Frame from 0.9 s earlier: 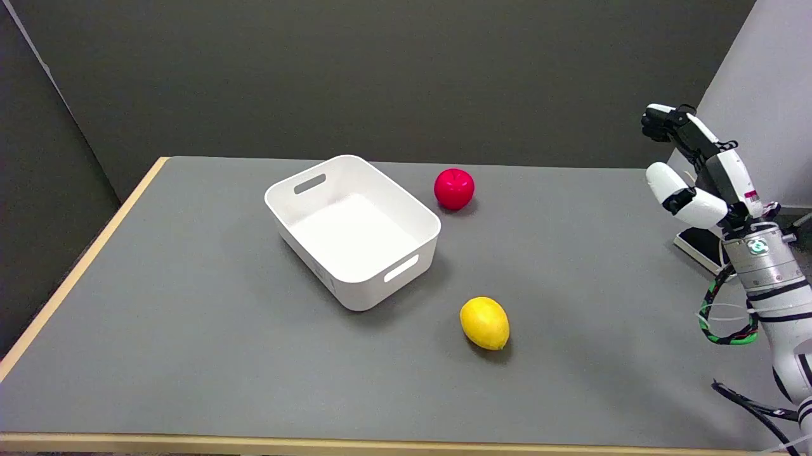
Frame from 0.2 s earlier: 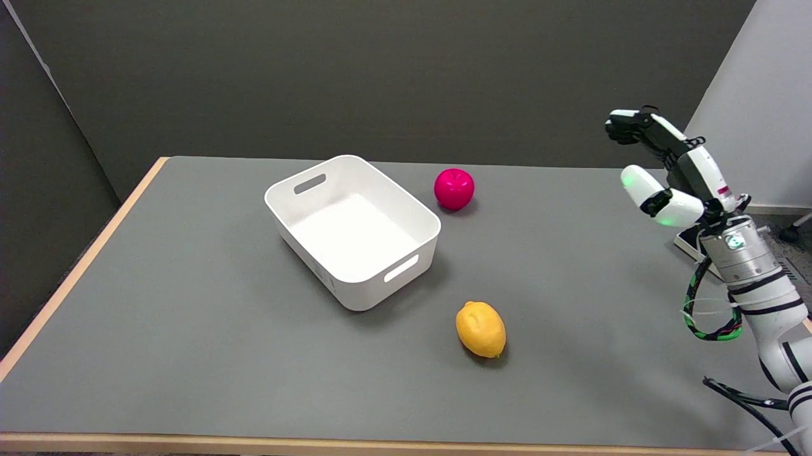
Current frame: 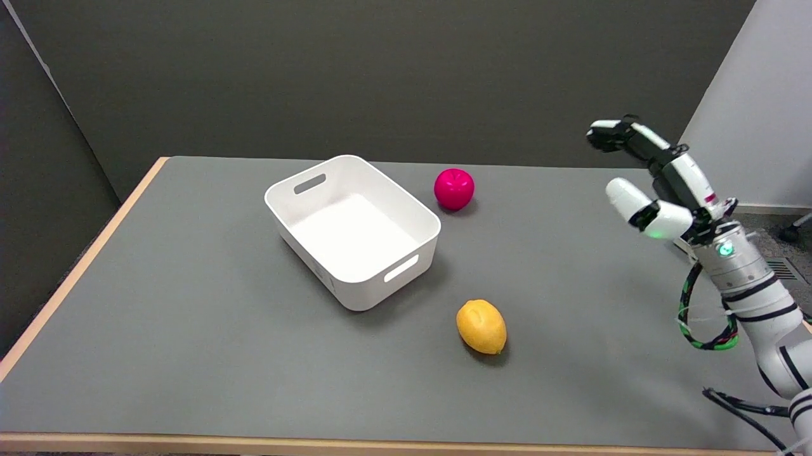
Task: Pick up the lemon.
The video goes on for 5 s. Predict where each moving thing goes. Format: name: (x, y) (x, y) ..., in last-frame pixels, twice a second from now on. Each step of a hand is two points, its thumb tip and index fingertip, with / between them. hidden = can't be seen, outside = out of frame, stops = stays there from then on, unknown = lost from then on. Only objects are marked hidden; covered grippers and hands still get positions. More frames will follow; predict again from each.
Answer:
yellow lemon: (481, 328) (481, 328) (481, 328) (481, 328) (479, 329) (475, 330) (471, 331) (462, 327) (454, 334) (448, 332) (438, 310)
white five-fingered robot hand: (612, 185)/(589, 133) (553, 263)/(538, 197) (510, 315)/(502, 242) (492, 330)/(488, 255) (483, 340)/(478, 265) (480, 346)/(475, 275) (478, 351)/(471, 284) (475, 356)/(466, 294) (464, 356)/(452, 309) (455, 353)/(444, 307) (444, 340)/(440, 284)

